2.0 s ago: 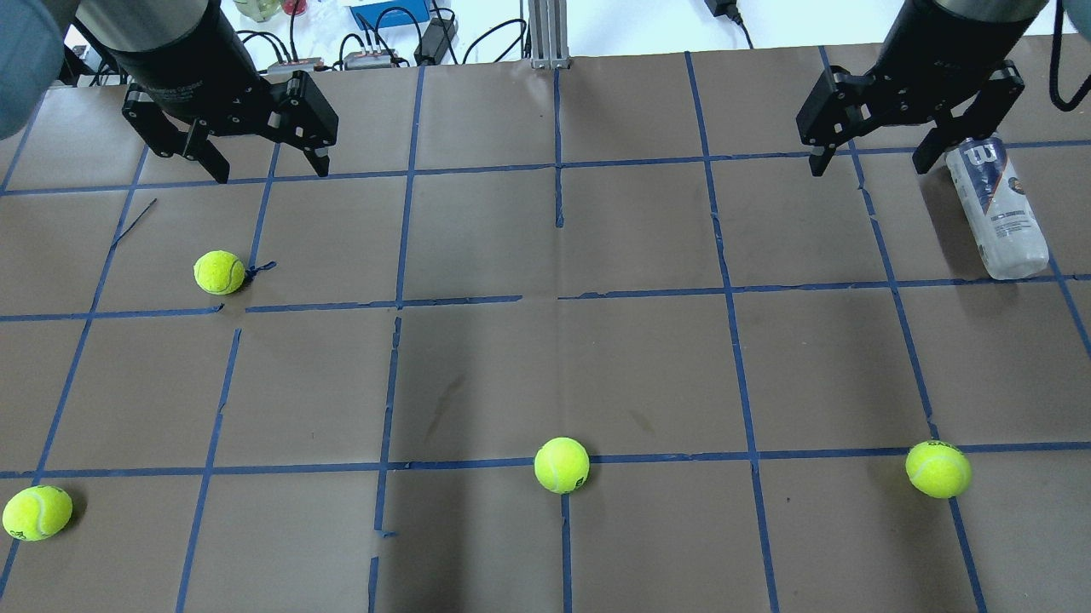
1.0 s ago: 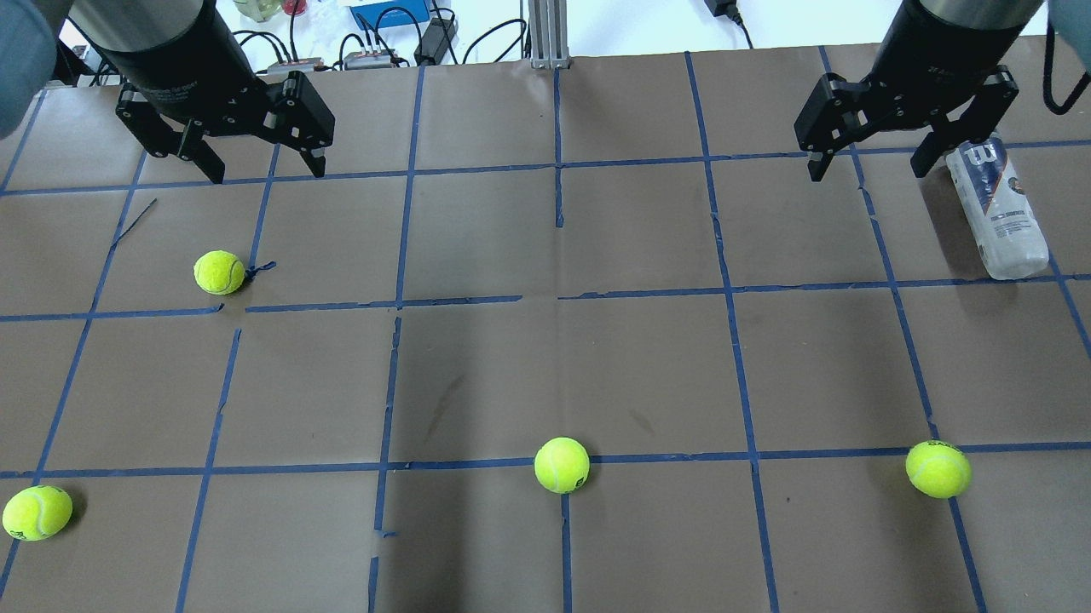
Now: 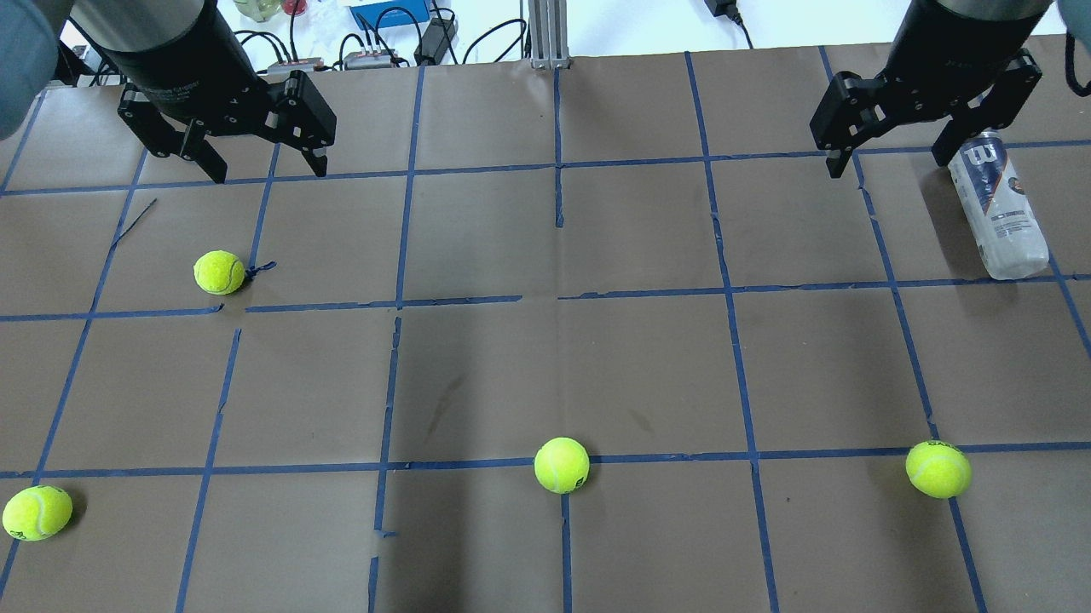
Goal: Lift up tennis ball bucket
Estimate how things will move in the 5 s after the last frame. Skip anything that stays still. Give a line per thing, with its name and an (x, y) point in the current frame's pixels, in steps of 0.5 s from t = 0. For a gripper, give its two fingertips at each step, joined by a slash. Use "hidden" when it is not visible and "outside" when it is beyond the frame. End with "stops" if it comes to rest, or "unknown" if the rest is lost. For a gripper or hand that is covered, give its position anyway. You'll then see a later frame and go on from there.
tennis ball can: (997, 206) (997, 206) (997, 206) (997, 206) (997, 206) (997, 206) (997, 206) (998, 200) (999, 188) (1000, 175) (910, 172)
robot's right gripper: (834, 170)/(931, 159) (825, 176)/(921, 166) (822, 170)/(916, 163) (908, 116)/(998, 116) (932, 75)/(1010, 68) (947, 90)/(1013, 83) (945, 130)/(1005, 121) (948, 150)/(1005, 136) (947, 159)/(1003, 145) (965, 134)/(1011, 121) (875, 81)/(913, 58)

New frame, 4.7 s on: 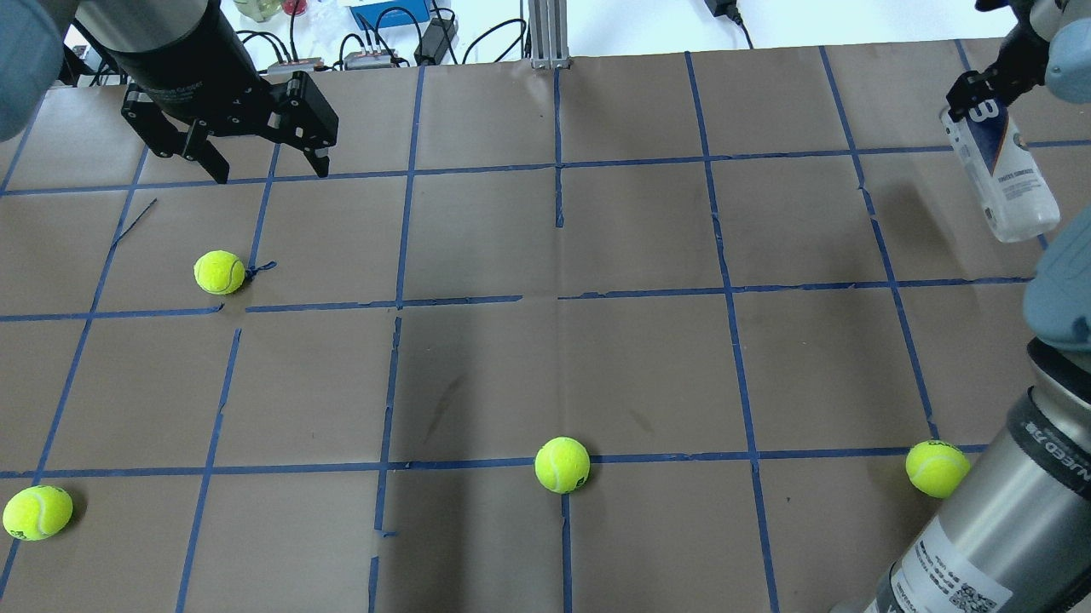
tennis ball can: (1001, 170) (856, 173) (712, 175) (638, 178) (610, 191) (586, 229) (577, 261) (578, 263) (577, 259) stops
robot's left gripper: (229, 176)/(321, 169) (229, 176)/(321, 170) (229, 176)/(321, 170) (229, 175)/(320, 169) (229, 175)/(320, 169) (229, 175)/(320, 169) (228, 176)/(320, 169) (229, 175)/(320, 168) (293, 191)/(373, 179) (404, 227)/(461, 209) (477, 246)/(519, 221)
robot's right gripper: (955, 112)/(998, 98) (798, 84)/(831, 56) (625, 154)/(638, 117) (573, 184)/(573, 143) (543, 208)/(538, 167) (528, 242)/(522, 200) (537, 241)/(538, 188) (612, 194)/(624, 142) (705, 162)/(738, 109) (727, 139)/(782, 95) (751, 119)/(817, 80)

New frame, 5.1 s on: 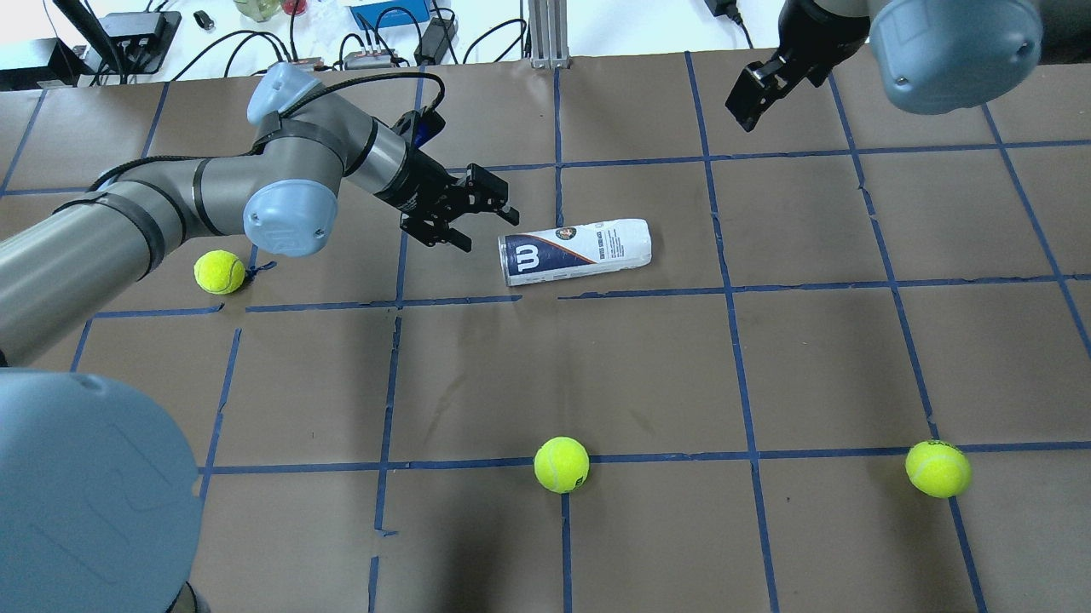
tennis ball can: (576, 252) (576, 252) (565, 230) (552, 204) (512, 175) (462, 151) (461, 166) (470, 175) stops
robot's left gripper: (484, 250)/(524, 223) (510, 264)/(543, 235) (530, 237)/(541, 225) (518, 167)/(520, 164) (481, 123)/(485, 121) (466, 134)/(470, 135) (481, 155)/(485, 157) (483, 164)/(490, 167) (456, 136)/(509, 155) (414, 128)/(490, 150) (304, 215)/(387, 223)
robot's right gripper: (754, 117)/(824, 80) (767, 108)/(845, 77) (771, 100)/(852, 69) (773, 90)/(854, 58) (771, 88)/(852, 57) (770, 91)/(850, 61) (770, 95)/(850, 65) stops

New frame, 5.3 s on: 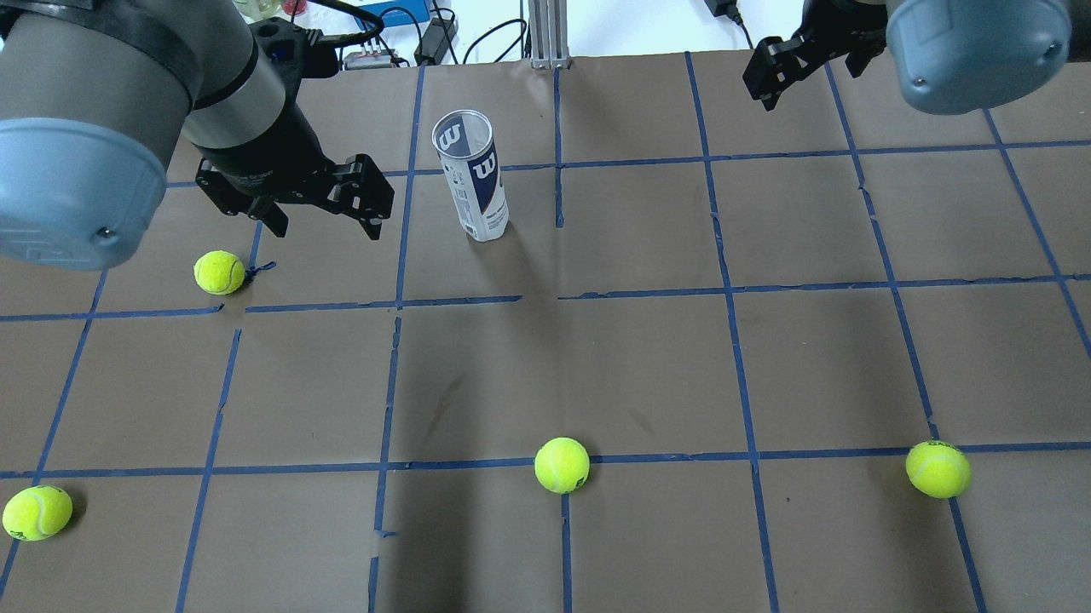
robot's left gripper: (288, 228)/(373, 231) (279, 220)/(366, 218) (278, 218)/(365, 216) (277, 216)/(364, 215) (278, 214)/(365, 213) (278, 213)/(365, 212) (277, 212)/(364, 211) (273, 205)/(361, 203) stops
robot's right gripper: (769, 101)/(848, 71) (769, 101)/(848, 71) (769, 101)/(848, 71) (773, 111)/(854, 85) (773, 141)/(858, 123) (781, 140)/(875, 128) (786, 148)/(886, 140) stops

